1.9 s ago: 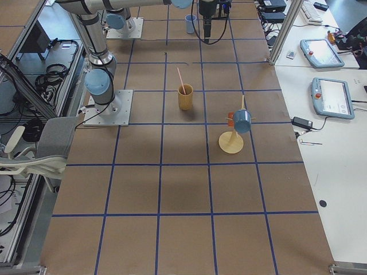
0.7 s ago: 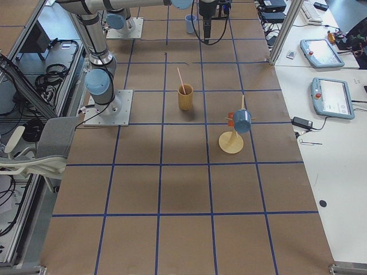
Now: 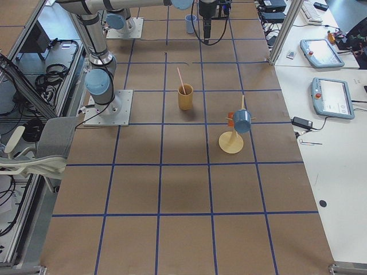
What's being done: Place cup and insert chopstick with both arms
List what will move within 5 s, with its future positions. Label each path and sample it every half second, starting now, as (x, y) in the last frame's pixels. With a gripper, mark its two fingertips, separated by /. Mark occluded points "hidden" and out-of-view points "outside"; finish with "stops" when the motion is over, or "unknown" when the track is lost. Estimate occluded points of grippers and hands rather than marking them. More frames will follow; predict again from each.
robot's left gripper: outside outside outside outside outside outside/(195, 4) (193, 6)/(193, 12) (192, 12)/(191, 18) (190, 15)/(190, 20) (191, 19)/(191, 19) (195, 18)/(195, 19)

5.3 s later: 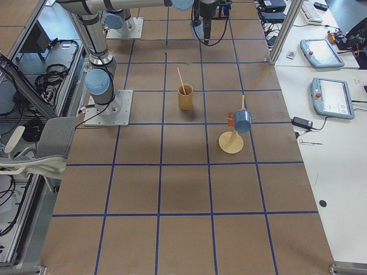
light blue cup: (196, 30) (195, 46) (194, 51) (194, 54) stops
robot's left gripper: (196, 23)/(196, 24) (194, 42)/(194, 42) (193, 47)/(194, 47) (193, 48)/(193, 49) (193, 49)/(193, 50) (194, 43)/(195, 48) (201, 15)/(202, 23) outside stops
robot's right gripper: (206, 33)/(206, 44) (206, 33)/(207, 44) (206, 33)/(206, 44) (205, 34)/(205, 45) (200, 43)/(200, 54) (191, 54)/(192, 64) (180, 61)/(180, 71) (178, 65)/(178, 73) (178, 68)/(178, 72) (179, 70)/(179, 71) (183, 69)/(183, 70)

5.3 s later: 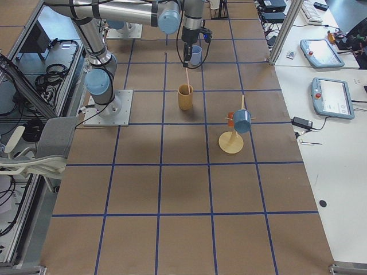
pink chopstick: (188, 81) (193, 72) (196, 61) (197, 50) (198, 39) (198, 32) (195, 37) (193, 42) (192, 45) (191, 47) (190, 50)
robot's right gripper: (185, 67)/(185, 67) (188, 57)/(188, 58) (195, 43)/(195, 44) (196, 31)/(196, 32) (199, 20)/(199, 20) (194, 18)/(194, 19) (192, 24)/(192, 24) (193, 30)/(193, 31) (194, 31)/(194, 34) (197, 23)/(198, 33) (203, 24)/(206, 35)

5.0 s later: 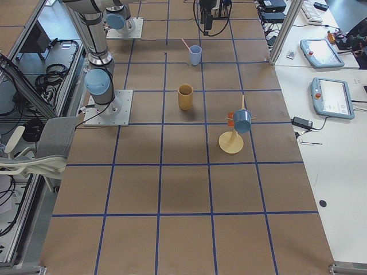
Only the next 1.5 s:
robot's right gripper: (203, 24)/(205, 35) (205, 28)/(208, 39) (206, 32)/(210, 43) (206, 32)/(210, 43)

